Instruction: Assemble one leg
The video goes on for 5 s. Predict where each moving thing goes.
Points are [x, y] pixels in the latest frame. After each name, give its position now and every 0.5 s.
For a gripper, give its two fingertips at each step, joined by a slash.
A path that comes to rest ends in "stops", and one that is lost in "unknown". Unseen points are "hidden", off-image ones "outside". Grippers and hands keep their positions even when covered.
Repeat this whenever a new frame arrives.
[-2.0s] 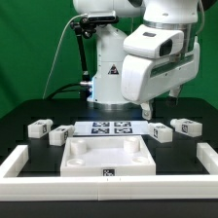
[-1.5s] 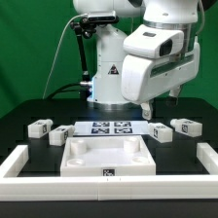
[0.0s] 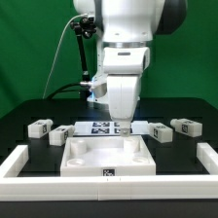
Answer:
white square tabletop: [107, 157] [107, 157] [107, 157] [107, 158] [106, 159] [112, 160] [141, 161] [166, 163] [167, 163] stops
gripper: [125, 135]/[128, 123] [109, 143]/[106, 132] [106, 152]/[104, 139] [105, 152]/[104, 142] [105, 147]/[105, 146] [106, 147]/[106, 146] [134, 148]/[134, 147] [156, 150]/[155, 149] [158, 152]/[156, 148] [159, 157]/[154, 144] [159, 152]/[156, 139]

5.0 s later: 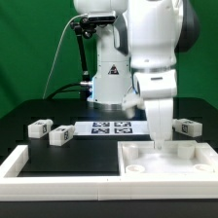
white table leg with tags: [187, 127] [187, 127] [187, 127] [187, 127] [187, 127] [187, 127] [187, 127] [187, 127] [187, 127] [188, 122] [188, 118]
gripper: [159, 152]/[156, 139] [163, 122]/[163, 113] [160, 122]/[167, 113] [170, 119]/[191, 113] [183, 118]/[203, 111] [185, 116]/[204, 110] [180, 122]/[199, 113] [182, 129]/[201, 120] [182, 131]/[200, 122] [187, 128]/[195, 124] [186, 116]/[194, 112]

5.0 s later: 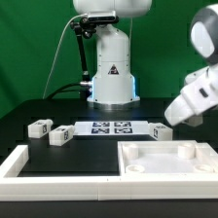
white table leg with tags: [188, 118] [188, 94] [188, 101] [183, 103] [178, 104] [181, 106] [188, 109] [183, 112] [184, 115] [205, 124] [204, 130]
gripper: [186, 116]/[194, 112] [185, 94]/[193, 90] [185, 101]/[193, 97] [177, 94]/[186, 91] [160, 104]/[171, 102] [166, 103]/[177, 101] [179, 106]/[192, 103] [180, 109]/[193, 106] [176, 112]/[189, 109] [196, 123]/[210, 120] [194, 125]/[208, 122]

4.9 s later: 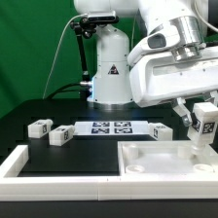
white square tabletop: [168, 163] [168, 163] [166, 162] [161, 163] stops
white table leg with tags: [203, 127] [206, 140] [206, 144] [199, 146] [196, 146] [196, 146] [196, 146] [196, 146] [200, 147] [202, 147] [202, 147]
gripper: [195, 124]/[209, 121] [198, 137]/[213, 133] [198, 143]/[213, 140] [190, 145]/[205, 142] [186, 147]/[208, 142] [181, 148]/[212, 141] [181, 137]/[213, 130] [183, 143]/[214, 132] [192, 141]/outside [189, 143]/outside [187, 144]/outside

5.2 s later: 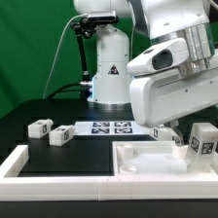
white square tabletop: [161, 163] [165, 163] [168, 163] stops
gripper: [187, 144]/outside [192, 143]/[216, 132] [196, 141]/[211, 135] [190, 142]/[209, 137] [189, 141]/[207, 138] [191, 139]/[207, 139] [199, 137]/[207, 139] [203, 136]/[214, 140] [183, 140]/[215, 140] [188, 143]/outside [179, 150]/outside

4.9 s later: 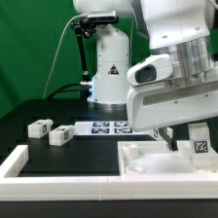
gripper: [180, 149]/outside [190, 148]/[209, 144] [191, 147]/[209, 145] [194, 146]/[208, 148] [205, 144]/[211, 148] [205, 143]/[212, 150] [191, 143]/outside [184, 144]/outside [181, 146]/[216, 142] [190, 145]/[209, 143] [190, 144]/[206, 145]

